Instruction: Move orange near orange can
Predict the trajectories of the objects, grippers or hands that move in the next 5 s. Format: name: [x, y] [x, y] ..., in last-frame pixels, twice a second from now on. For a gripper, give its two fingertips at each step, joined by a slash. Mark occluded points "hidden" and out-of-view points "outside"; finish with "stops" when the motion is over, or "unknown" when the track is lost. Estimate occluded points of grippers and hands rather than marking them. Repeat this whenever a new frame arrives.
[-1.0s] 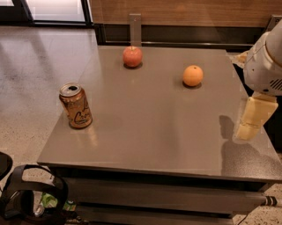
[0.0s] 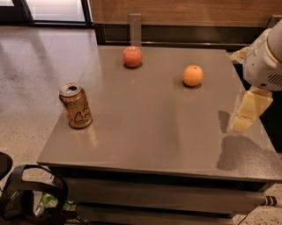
robot gripper: [232, 132]/[229, 57] [219, 107]/[233, 44] [206, 93]/[229, 39] [205, 91]/[228, 40] [201, 83]/[226, 43] [198, 83]/[225, 47] [190, 85]/[215, 51] [187, 87]/[208, 60] [185, 90]/[200, 68] [183, 84]/[196, 69] [181, 84]/[194, 69]

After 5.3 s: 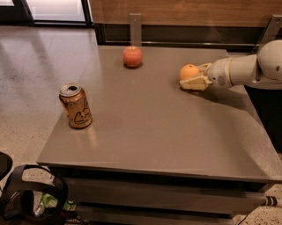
orange fruit: [189, 74] [184, 76] [170, 84] [151, 95] [129, 104] [118, 108] [117, 110] [117, 114] [117, 116] stops
robot gripper: [180, 84]/[192, 69] [175, 87]/[187, 70] [161, 97]/[172, 78] [143, 109]/[151, 88] [122, 120]/[128, 96] [113, 124]/[117, 100] [112, 126]/[116, 102] [111, 130]/[116, 107] [111, 132]/[116, 109] [111, 133]/[115, 109] [111, 136]/[114, 109]

